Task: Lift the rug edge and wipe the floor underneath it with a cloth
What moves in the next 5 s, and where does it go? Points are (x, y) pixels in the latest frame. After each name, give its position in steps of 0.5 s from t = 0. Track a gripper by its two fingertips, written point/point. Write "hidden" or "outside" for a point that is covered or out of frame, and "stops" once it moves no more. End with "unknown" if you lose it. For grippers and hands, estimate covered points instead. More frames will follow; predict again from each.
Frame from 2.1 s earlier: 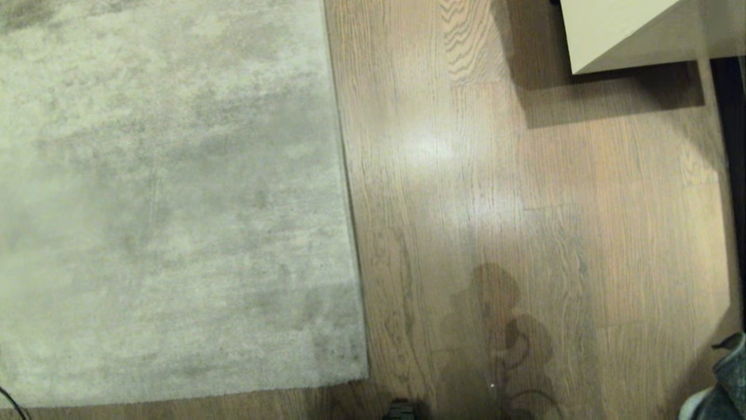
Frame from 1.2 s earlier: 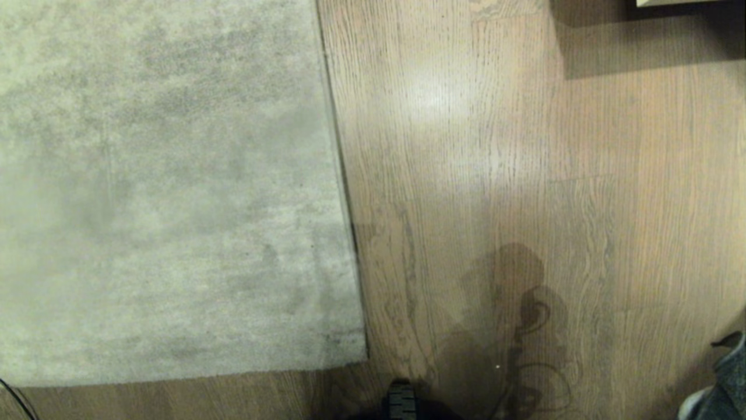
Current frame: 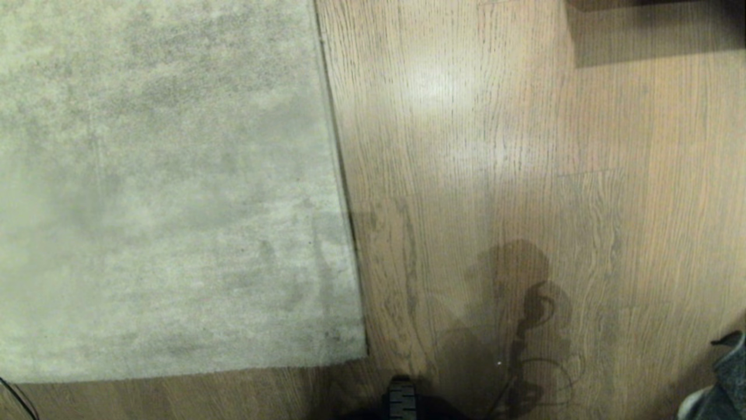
dark gray cloth: (727, 383) (727, 383) (727, 383) (727, 383) (727, 383) (727, 383) (727, 383) (727, 383) (727, 383) (727, 383) (725, 344)

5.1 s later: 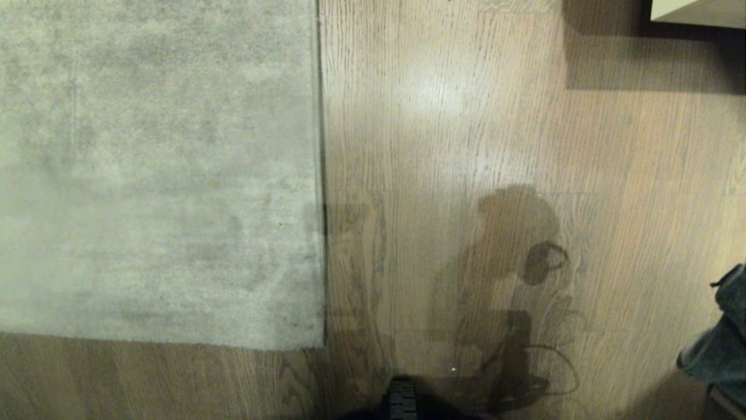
dark gray cloth: (724, 333) (713, 269) (702, 235) (689, 228) (671, 226) (653, 223) (645, 222) stops
robot's right gripper: outside outside (723, 227)/(727, 228) (698, 228)/(726, 234) (689, 234)/(744, 248) (714, 236)/outside outside outside outside outside outside

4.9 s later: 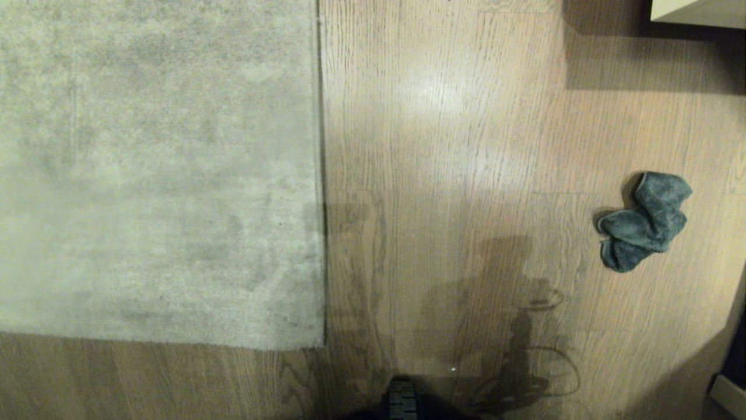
dark gray cloth: (645, 222) (645, 222) (645, 222) (645, 222) (643, 222) (639, 224) (619, 235) (601, 248) (586, 261) (574, 275) (564, 289)

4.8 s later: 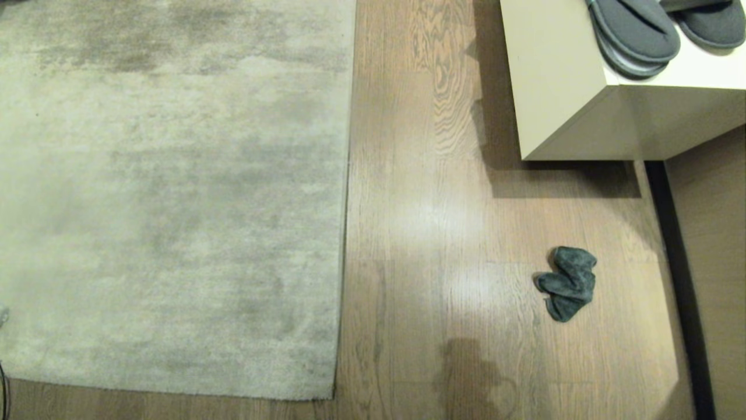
dark gray cloth: (568, 284) (560, 297) (554, 312) (549, 328) (545, 344) (542, 361) (541, 370) (541, 376) (541, 382) stops

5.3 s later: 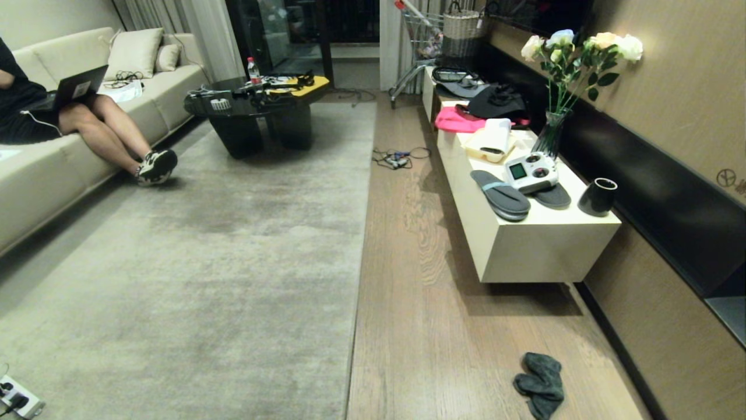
dark gray cloth: (541, 384) (541, 384) (535, 390) (528, 397) (522, 403) (516, 408) (511, 412) stops

